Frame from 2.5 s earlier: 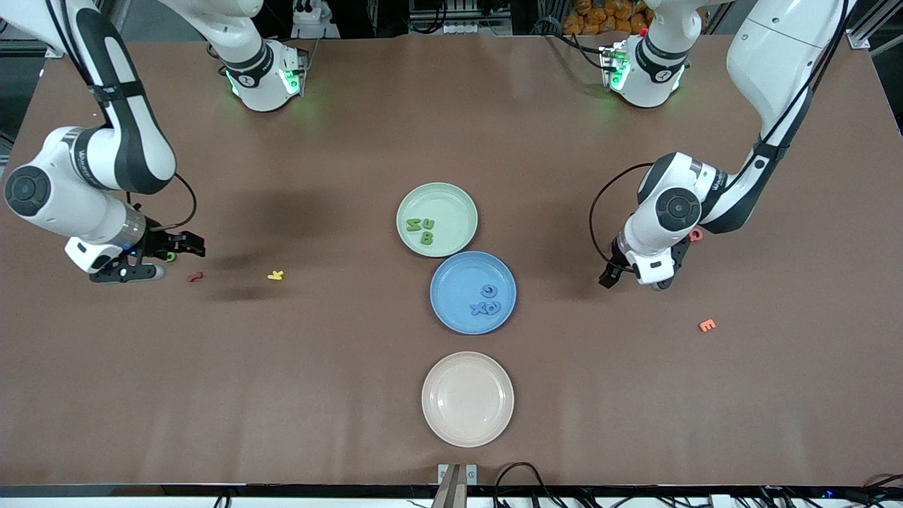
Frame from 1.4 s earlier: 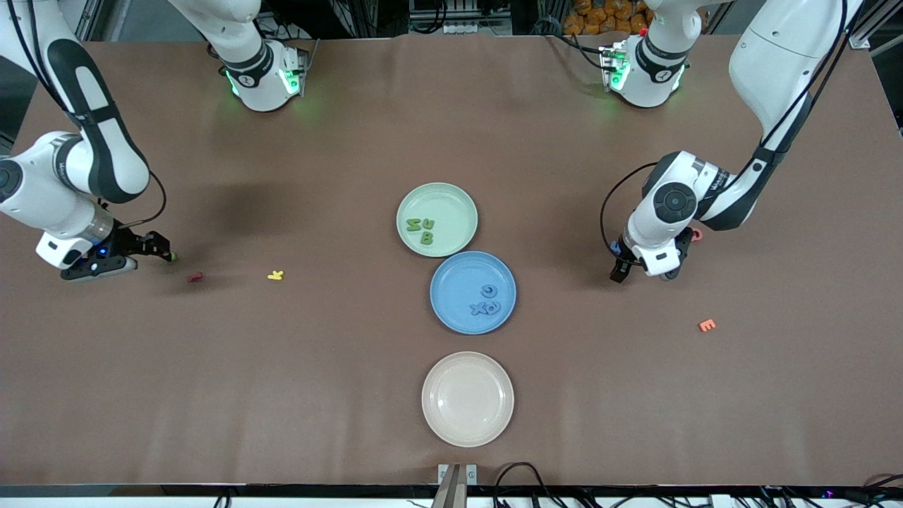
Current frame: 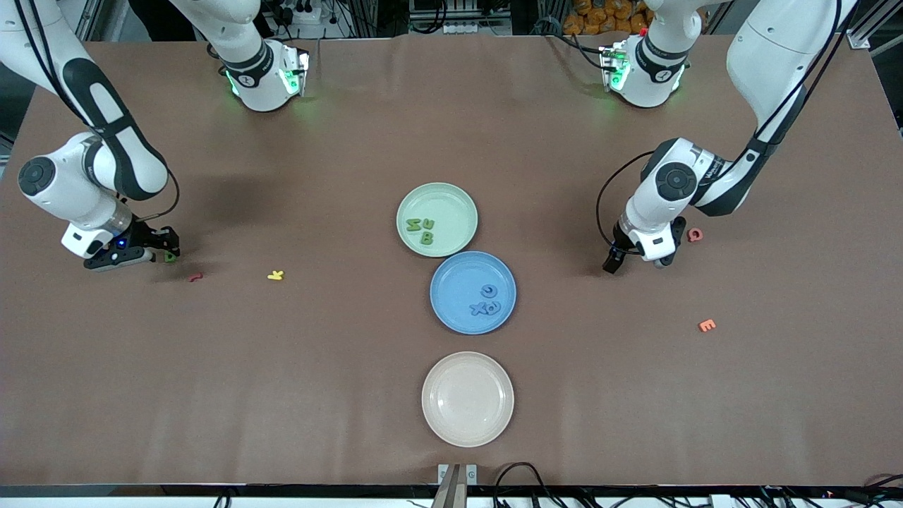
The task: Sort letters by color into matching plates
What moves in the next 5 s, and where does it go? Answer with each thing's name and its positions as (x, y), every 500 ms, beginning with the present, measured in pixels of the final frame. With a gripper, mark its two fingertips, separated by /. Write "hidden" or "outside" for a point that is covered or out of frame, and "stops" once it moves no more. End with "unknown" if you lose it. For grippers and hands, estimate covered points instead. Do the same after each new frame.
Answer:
robot's left gripper: (607, 267)/(619, 237) (607, 266)/(618, 238) (611, 260)/(615, 250) (608, 270)/(612, 259) (576, 284)/(582, 274) (535, 302)/(542, 293) (497, 310)/(505, 301) (467, 300)/(479, 291) (475, 310)/(505, 292) (517, 315)/(553, 299) (581, 299)/(625, 288)
robot's right gripper: (155, 258)/(177, 253) (162, 259)/(178, 255) (165, 259)/(175, 256) (171, 262)/(181, 259) (187, 265)/(198, 262) (212, 266)/(222, 265) (249, 265)/(259, 265) (282, 260)/(291, 261) (336, 244)/(345, 245) (371, 228)/(381, 230) (408, 213)/(418, 215)

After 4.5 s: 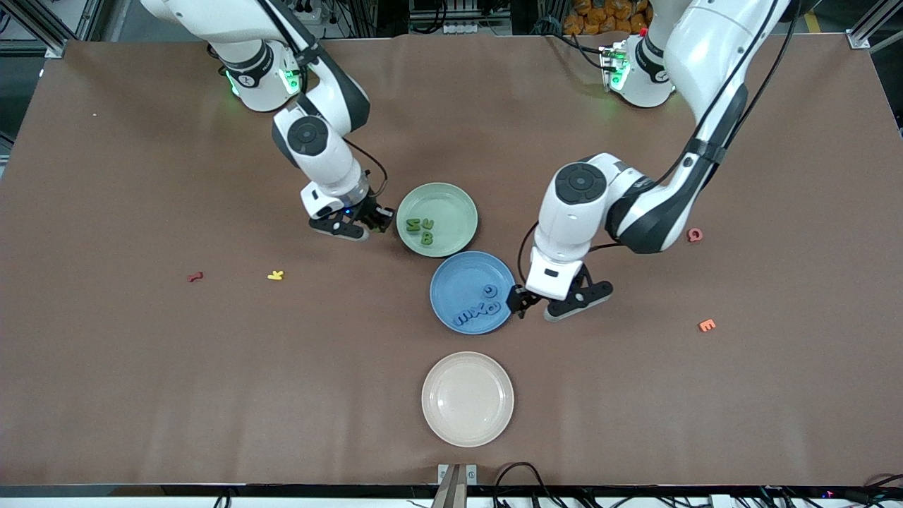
robot's left gripper: (520, 314)/(557, 299) (585, 298)/(629, 287) (631, 278)/(681, 269) (668, 261)/(720, 251) (704, 231)/(761, 229) (742, 209)/(802, 209) (747, 204)/(805, 204) (754, 203)/(813, 203) (765, 203)/(825, 205) stops
robot's right gripper: (373, 227)/(383, 229) (409, 212)/(419, 214) (416, 209)/(432, 213) (401, 205)/(434, 216) (366, 213)/(402, 223) (326, 215)/(367, 220) (276, 204)/(323, 205) (219, 204)/(271, 199) (141, 194)/(195, 190) (104, 195)/(162, 189) (69, 197)/(130, 190)

